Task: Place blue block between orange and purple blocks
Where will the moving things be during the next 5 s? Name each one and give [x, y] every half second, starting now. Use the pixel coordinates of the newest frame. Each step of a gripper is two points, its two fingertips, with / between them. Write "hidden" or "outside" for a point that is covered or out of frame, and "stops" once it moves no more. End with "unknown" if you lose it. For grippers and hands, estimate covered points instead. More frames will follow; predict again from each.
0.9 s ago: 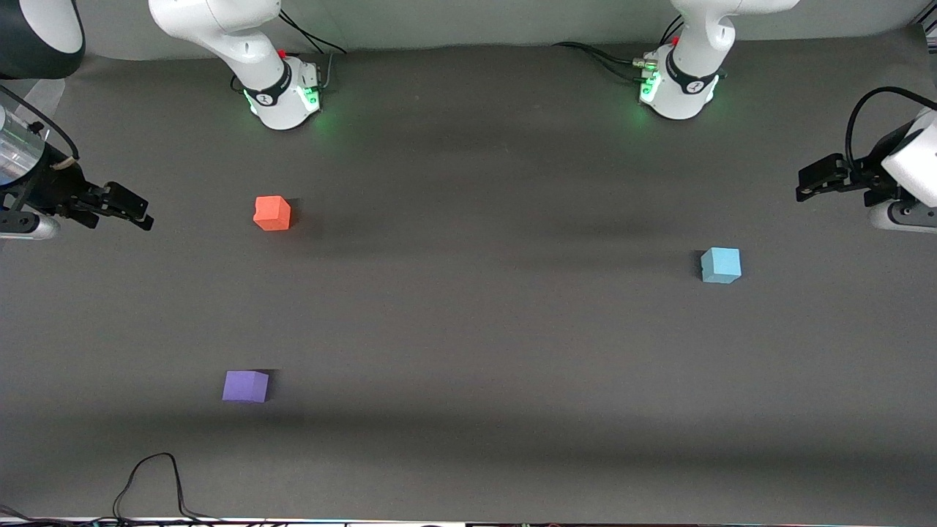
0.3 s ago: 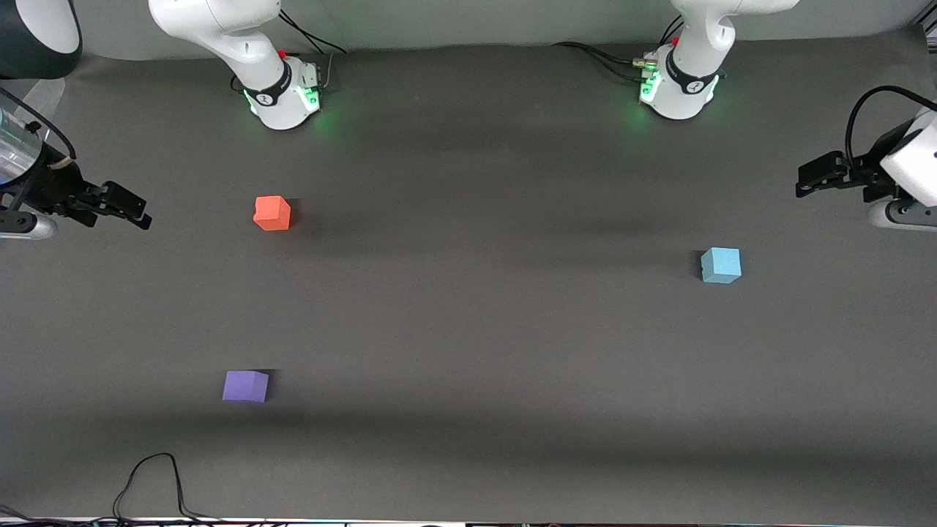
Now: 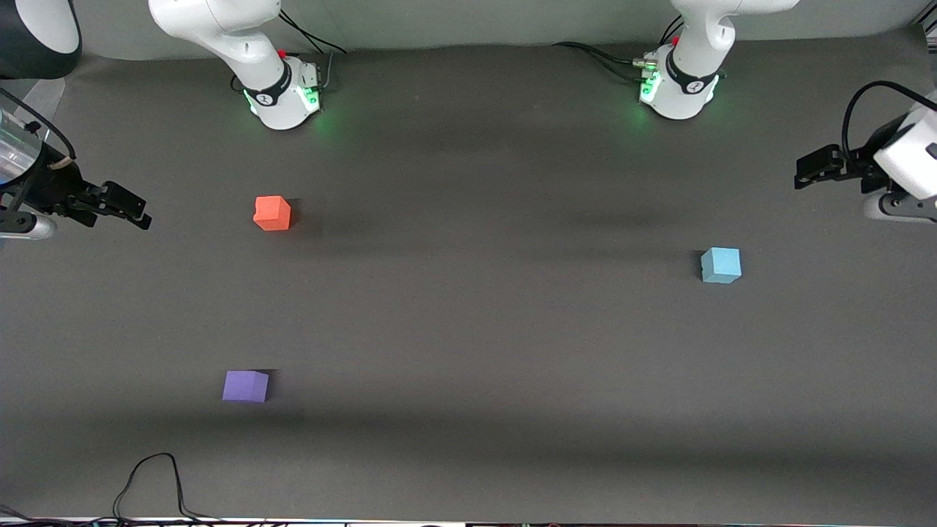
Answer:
light blue block: [720, 265] [720, 265] [720, 265] [720, 265] [720, 265] hidden hidden hidden hidden [488, 258] [488, 258]
robot's left gripper: [799, 182]/[861, 186] [773, 185]/[829, 191] [739, 227]/[785, 235] [718, 254]/[759, 262] [704, 262]/[743, 270] [710, 268]/[734, 273] [639, 268]/[666, 269] [513, 256]/[538, 253] [474, 258]/[496, 255] [462, 260]/[500, 256] [517, 260]/[564, 254]
robot's right gripper: [97, 222]/[146, 225] [96, 222]/[146, 225] [97, 221]/[147, 224] [98, 221]/[148, 223] [97, 220]/[145, 223] [101, 220]/[150, 223] [111, 222]/[158, 225] [112, 222]/[159, 225] [126, 228]/[173, 230] [151, 230]/[196, 230] [248, 242]/[294, 239]

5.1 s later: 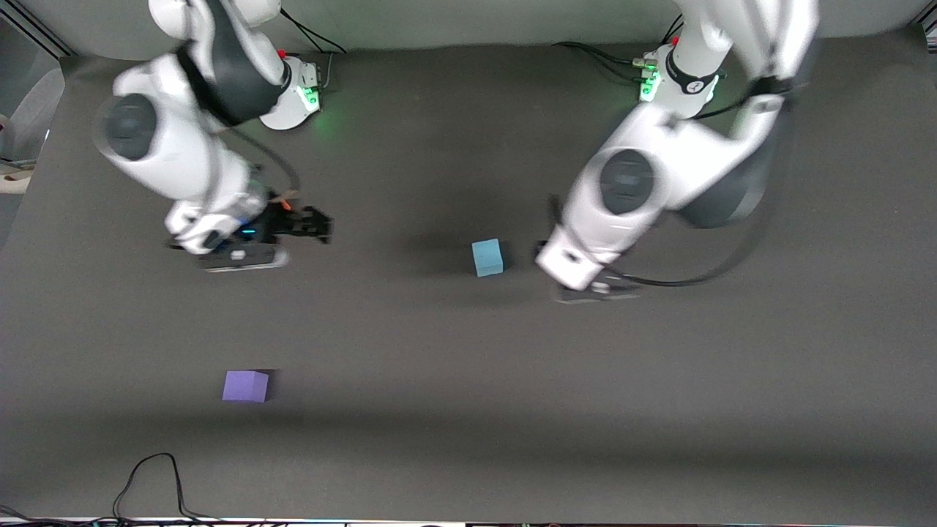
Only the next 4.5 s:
light blue block: [488, 258] [488, 258] [489, 257] [491, 256] [475, 267] [410, 283] [266, 291] stops
robot's left gripper: [556, 263]/[605, 258] [724, 278]/[778, 277] [789, 268]/[846, 268] [789, 230]/[852, 229] [801, 213]/[866, 212] [806, 206]/[872, 206] [798, 199]/[864, 202] [794, 198]/[858, 202] stops
robot's right gripper: [282, 244]/[328, 239] [404, 249]/[448, 246] [461, 266]/[500, 267] [477, 254]/[514, 256] [471, 259]/[494, 261] [396, 274]/[422, 278] [256, 282]/[282, 287] [257, 275]/[278, 279] [258, 280]/[280, 282] [239, 283]/[274, 287]

